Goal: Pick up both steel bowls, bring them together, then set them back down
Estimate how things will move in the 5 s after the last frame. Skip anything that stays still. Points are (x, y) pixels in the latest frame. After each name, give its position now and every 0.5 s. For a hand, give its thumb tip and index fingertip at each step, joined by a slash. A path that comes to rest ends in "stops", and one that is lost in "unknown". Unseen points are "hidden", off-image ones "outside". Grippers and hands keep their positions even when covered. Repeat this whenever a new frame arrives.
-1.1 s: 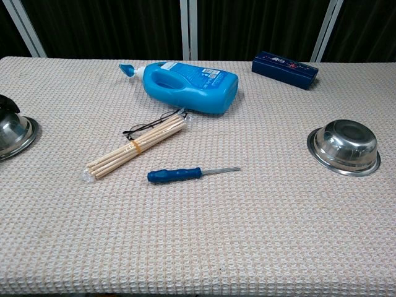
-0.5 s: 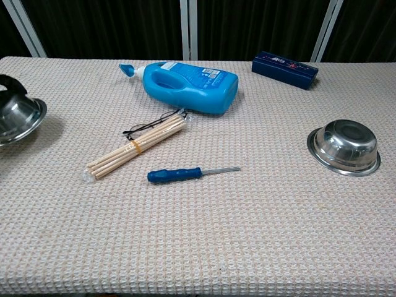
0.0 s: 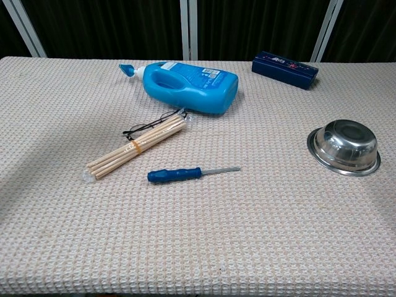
steel bowl: hidden hidden hidden hidden hidden (41, 1) (97, 0) (130, 0) (145, 0) stops
steel bowl: (344, 147) (344, 147) (343, 147) (342, 134) (338, 84) (300, 17) (234, 2) (197, 1) (180, 1) (187, 0) (191, 0)
right hand: outside (381, 157)/(348, 95) (354, 163)/(321, 118) (351, 155)/(324, 109) (338, 105)/(327, 59) (290, 37)/(297, 0) (225, 25)/(233, 0) (188, 27)/(197, 0) (168, 31)/(178, 0) (173, 29)/(184, 0) (176, 29)/(187, 0)

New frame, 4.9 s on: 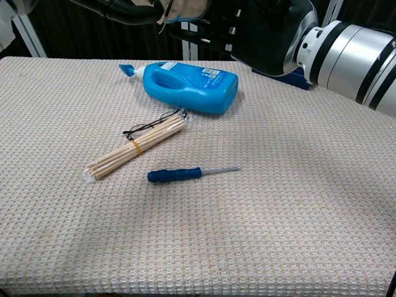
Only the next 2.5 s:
steel bowl: (152, 0) (138, 0) (96, 10) (29, 61) (31, 119) (46, 127)
steel bowl: (186, 0) (203, 0) (241, 4) (333, 54) (379, 134) (369, 152)
left hand: (161, 11)/(158, 0) (145, 2)/(143, 0) (99, 26)/(103, 0) (20, 93)/(41, 35) (0, 138)/(39, 86) (0, 136)/(41, 84)
right hand: (170, 32)/(181, 0) (188, 24)/(199, 0) (231, 17)/(240, 0) (337, 63)/(330, 35) (395, 149)/(374, 90) (395, 155)/(372, 93)

